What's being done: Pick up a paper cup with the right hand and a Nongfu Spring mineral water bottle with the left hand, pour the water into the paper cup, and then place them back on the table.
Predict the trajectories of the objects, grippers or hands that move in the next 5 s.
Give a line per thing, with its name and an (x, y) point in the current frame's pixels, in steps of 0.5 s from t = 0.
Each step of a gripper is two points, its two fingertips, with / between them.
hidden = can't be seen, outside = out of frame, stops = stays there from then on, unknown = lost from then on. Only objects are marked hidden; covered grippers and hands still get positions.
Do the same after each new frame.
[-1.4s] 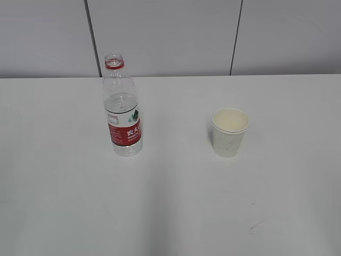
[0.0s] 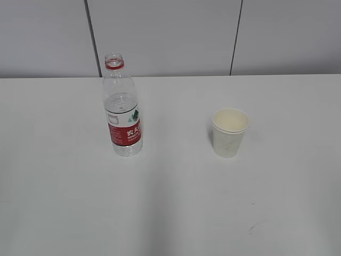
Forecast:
robot's left gripper: outside outside outside outside outside outside outside outside outside outside (7, 117)/(37, 125)
robot's right gripper: outside outside outside outside outside outside outside outside outside (332, 123)/outside (283, 133)/(313, 120)

